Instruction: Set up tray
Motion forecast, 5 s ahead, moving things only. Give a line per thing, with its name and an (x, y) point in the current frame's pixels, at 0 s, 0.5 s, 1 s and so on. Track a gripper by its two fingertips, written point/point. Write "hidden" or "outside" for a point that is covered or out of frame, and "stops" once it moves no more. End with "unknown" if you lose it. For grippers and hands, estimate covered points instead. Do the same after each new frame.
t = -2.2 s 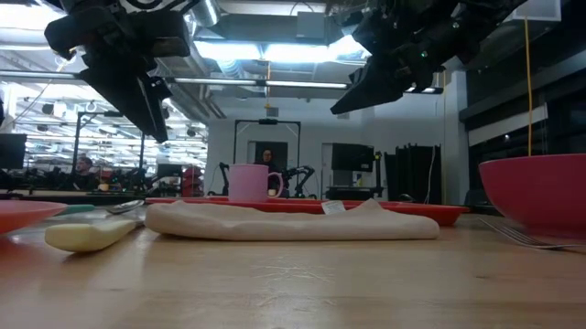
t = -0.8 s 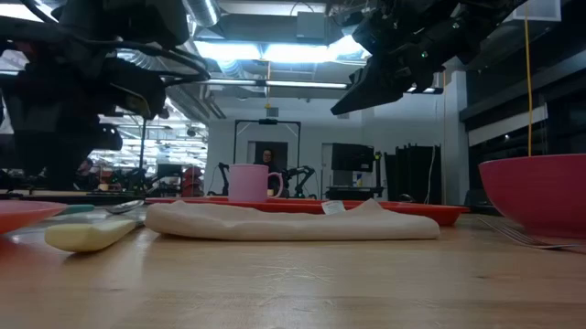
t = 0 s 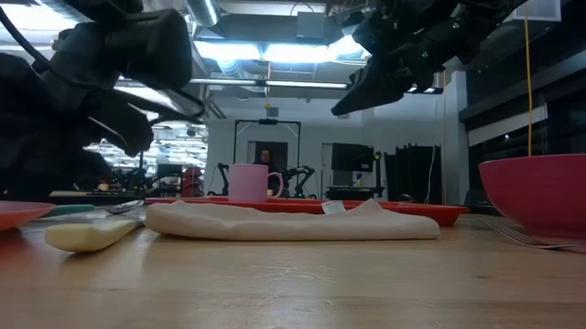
pink plate: (7, 215) (9, 215) (7, 212) (22, 168) (53, 143) (76, 140) (121, 110) (198, 102) (235, 124) (241, 134) (248, 145)
robot's left gripper: (4, 224)/outside outside outside outside (18, 112)/(18, 112) (50, 98)/(49, 98) (99, 60)/(99, 60) (169, 47)/(169, 47) (185, 94)/(185, 94) (207, 89)/(207, 89) (203, 117)/(203, 117)
robot's right gripper: (333, 112)/(333, 112) (333, 112)/(333, 112) (333, 112)/(333, 112) (334, 113)/(334, 113) (335, 114)/(335, 114) (335, 114)/(335, 114) (335, 114)/(335, 114) (335, 114)/(335, 114) (330, 106)/(329, 106) (330, 106)/(329, 106) (334, 74)/(334, 74)

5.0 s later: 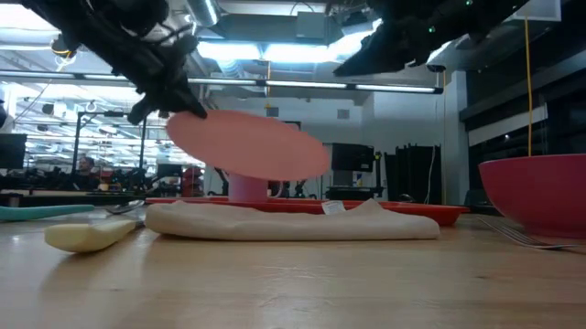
pink plate: (248, 145) (247, 175) (249, 190) (250, 195) (252, 199) stops
robot's left gripper: (203, 119)/(204, 119) (200, 156)/(200, 156) (201, 176)/(201, 176) (205, 182)/(205, 182) (202, 184)/(206, 181) (204, 182)/(211, 176) (213, 138)/(216, 134) (217, 98)/(217, 98) (224, 61)/(224, 61) (222, 51)/(222, 51) (223, 48)/(223, 48)
robot's right gripper: (334, 71)/(334, 71) (335, 67)/(335, 67) (335, 67)/(335, 67) (336, 69)/(336, 69) (339, 73)/(338, 73) (340, 75)/(339, 75) (340, 77)/(340, 77) (351, 97)/(351, 97) (411, 108)/(411, 109) (522, 104)/(522, 104) outside

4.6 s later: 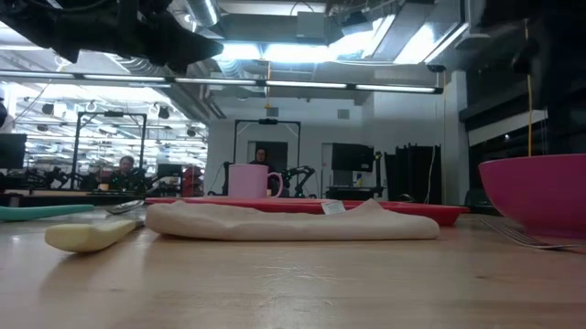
magenta bowl: (555, 195) (555, 195) (555, 195) (555, 195) (555, 195) (555, 195) (558, 194) (565, 193) (557, 165) (501, 131) (435, 97)
robot's left gripper: (222, 49)/(222, 49) (223, 48)/(223, 48) (223, 49)/(223, 49) (223, 49)/(223, 49) (221, 57)/(221, 57) (220, 62)/(220, 62) stops
robot's right gripper: (553, 107)/(552, 107) outside outside outside outside outside outside outside outside (541, 83)/(539, 84) (457, 79)/(456, 79)

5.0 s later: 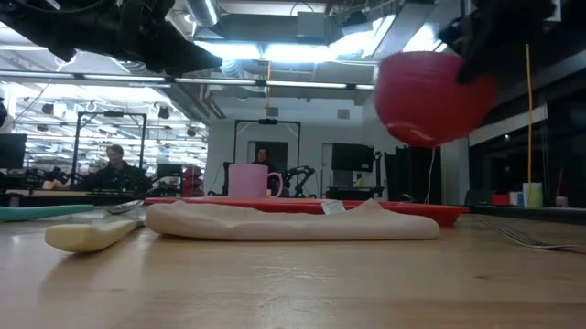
magenta bowl: (435, 97) (385, 93) (362, 113) (331, 139) (306, 160) (304, 162) (303, 163) (303, 164) stops
robot's left gripper: (221, 62)/(220, 62) (221, 62)/(220, 62) (221, 62)/(221, 62) (221, 62)/(221, 62) (221, 62)/(221, 62) (221, 62)/(221, 62) (221, 62)/(221, 62) (221, 62)/(221, 62) (219, 66)/(219, 66) (207, 92)/(207, 92) (207, 92)/(207, 92)
robot's right gripper: (457, 79)/(456, 79) (406, 85)/(405, 85) (383, 106)/(382, 106) (335, 131)/(334, 130) (322, 166)/(321, 165) (319, 164)/(318, 163) (323, 166)/(322, 166) (319, 163)/(318, 162) (321, 165)/(320, 164) (321, 165)/(321, 165) (320, 170)/(319, 169)

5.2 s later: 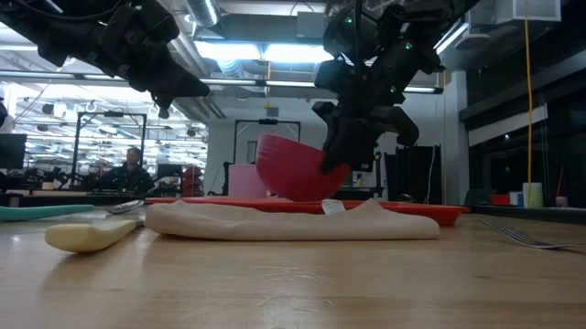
magenta bowl: (302, 169) (303, 175) (298, 179) (294, 180) (294, 180) (294, 180) (294, 180) (294, 180) (294, 180) (288, 179) (271, 179)
robot's left gripper: (207, 92)/(207, 92) (208, 92)/(207, 92) (208, 92)/(207, 92) (208, 92)/(207, 92) (207, 92)/(207, 92) (208, 92)/(207, 92) (220, 83)/(219, 82) (260, 109)/(258, 110) (267, 151)/(260, 154) (258, 164)/(252, 168) (243, 170)/(243, 170)
robot's right gripper: (321, 170)/(319, 169) (321, 172)/(318, 169) (314, 166)/(311, 164) (298, 152)/(291, 145) (326, 133)/(321, 127) (344, 133)/(342, 132) (358, 111)/(358, 111) (360, 101)/(360, 101) (363, 107)/(363, 107) stops

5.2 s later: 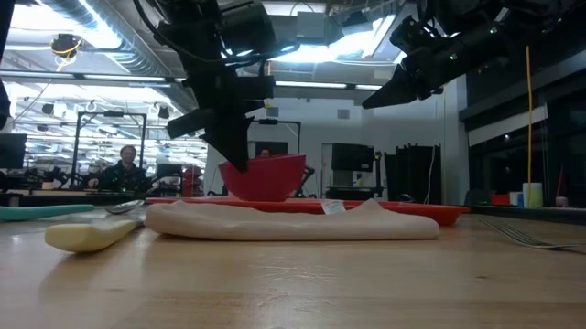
magenta bowl: (263, 178) (274, 170) (266, 175) stops
robot's left gripper: (245, 168)/(243, 169) (249, 159)/(249, 159) (243, 161)/(242, 161) (244, 160)/(241, 162) (254, 127)/(250, 129) (242, 76)/(240, 76) (208, 88)/(208, 88) (211, 92)/(211, 92) (214, 91)/(214, 91) (209, 86)/(209, 86) (188, 93)/(188, 93)
robot's right gripper: (363, 106)/(363, 106) (363, 106)/(363, 106) (364, 108)/(364, 108) (364, 108)/(364, 108) (365, 109)/(365, 109) (365, 110)/(365, 110) (366, 108)/(366, 108) (371, 105)/(371, 105) (380, 108)/(379, 108) stops

